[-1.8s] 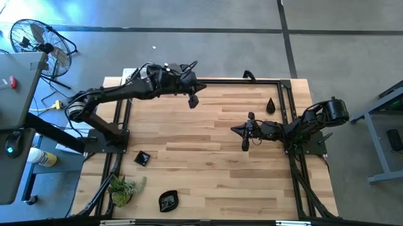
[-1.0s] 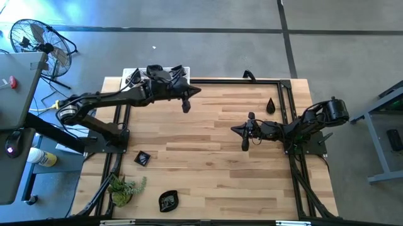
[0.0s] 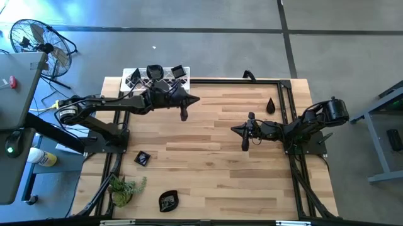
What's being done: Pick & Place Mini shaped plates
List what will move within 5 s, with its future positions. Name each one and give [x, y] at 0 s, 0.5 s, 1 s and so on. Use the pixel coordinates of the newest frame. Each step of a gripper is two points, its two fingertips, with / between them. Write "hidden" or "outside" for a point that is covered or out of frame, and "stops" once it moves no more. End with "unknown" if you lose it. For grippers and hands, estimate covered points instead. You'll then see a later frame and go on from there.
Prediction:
black square mini plate: [142, 158] [142, 158] [142, 158] [142, 158] [142, 158] [142, 158] [142, 158] [142, 158] [139, 156] [154, 142] [169, 128]
robot's left gripper: [200, 99]/[200, 99] [193, 112]/[193, 112] [183, 133]/[183, 133] [166, 144]/[166, 147] [152, 149]/[150, 154] [149, 151]/[147, 155] [149, 153]/[148, 155] [149, 153]/[148, 156] [147, 154]/[147, 154] [161, 152]/[161, 152] [173, 129]/[173, 129]

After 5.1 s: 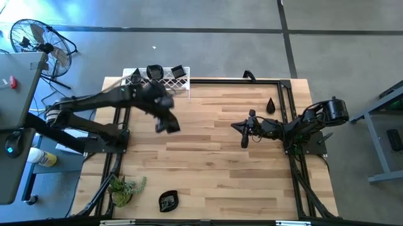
black square mini plate: [172, 126] [173, 85] [178, 72] stops
robot's left gripper: [176, 120]/[176, 120] [171, 77]/[171, 77] [178, 64]/[178, 64] [178, 62]/[178, 62] [178, 61]/[178, 61] [178, 60]/[179, 62] [186, 66]/[186, 66] [199, 89]/[199, 89] [191, 107]/[191, 107] [189, 119]/[189, 119] [188, 122]/[188, 122]
robot's right gripper: [231, 125]/[231, 125] [231, 125]/[231, 124] [231, 125]/[231, 124] [231, 124]/[231, 124] [231, 124]/[231, 124] [231, 124]/[231, 124] [231, 124]/[231, 124] [231, 123]/[231, 123] [228, 117]/[230, 114] [249, 109]/[255, 106] [268, 108]/[272, 108]

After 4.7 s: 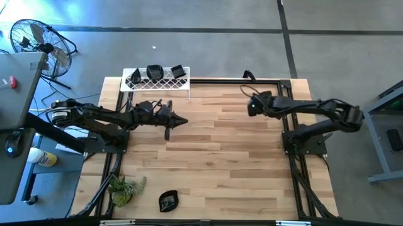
robot's left gripper: [188, 121]/[188, 121] [188, 124]/[188, 124] [188, 126]/[188, 126] [187, 126]/[187, 126] [187, 124]/[187, 124] [187, 122]/[187, 122] [187, 122]/[187, 122] [187, 122]/[187, 122] [187, 123]/[187, 123] [187, 128]/[187, 128] [187, 129]/[188, 130]
robot's right gripper: [260, 106]/[266, 106] [266, 109]/[270, 109] [266, 111]/[268, 111] [265, 113]/[265, 113] [244, 113]/[244, 113] [213, 126]/[213, 126] [195, 123]/[196, 123] [194, 123]/[195, 122] [196, 123]/[198, 122] [206, 126]/[206, 126] [223, 116]/[223, 116]

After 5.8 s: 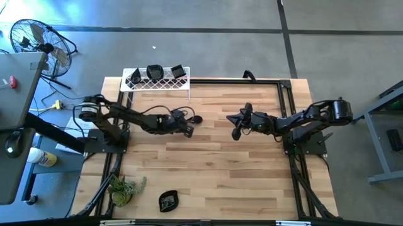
black teardrop mini plate: [195, 119] [194, 119] [193, 119] [192, 119] [193, 120] [193, 122] [193, 122] [193, 122] [193, 122] [193, 122] [179, 108]
robot's left gripper: [187, 124]/[188, 124] [185, 114]/[185, 114] [187, 118]/[189, 119] [189, 119]/[192, 119] [190, 118]/[192, 119] [190, 115]/[190, 115] [187, 118]/[188, 119] [188, 119]/[191, 122] [188, 121]/[190, 123] [189, 122]/[189, 122] [184, 112]/[184, 112]

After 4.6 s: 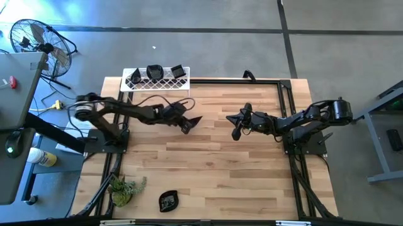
black teardrop mini plate: [193, 122] [176, 104] [154, 85] [138, 74] stops
robot's left gripper: [189, 121]/[189, 121] [181, 109]/[181, 109] [150, 81]/[150, 81] [133, 75]/[133, 75] [129, 76]/[129, 76] [128, 76]/[128, 76] [127, 76]/[129, 76] [128, 78]/[128, 78] stops

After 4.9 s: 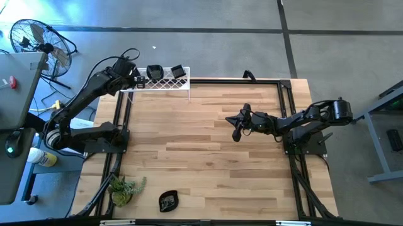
black leaf-shaped mini plate: [169, 201] [169, 201] [169, 201] [169, 201] [169, 201] [169, 201] [169, 201] [169, 201] [170, 202] [179, 190] [182, 140]
robot's left gripper: [129, 79]/[131, 79] [129, 79]/[129, 79] [129, 79]/[129, 79] [145, 91]/[145, 91] [166, 127]/[166, 127] [172, 172]/[173, 175] [168, 190]/[169, 194] [165, 191]/[167, 195] [166, 195]/[166, 195] [174, 190]/[174, 190] [185, 138]/[185, 139]

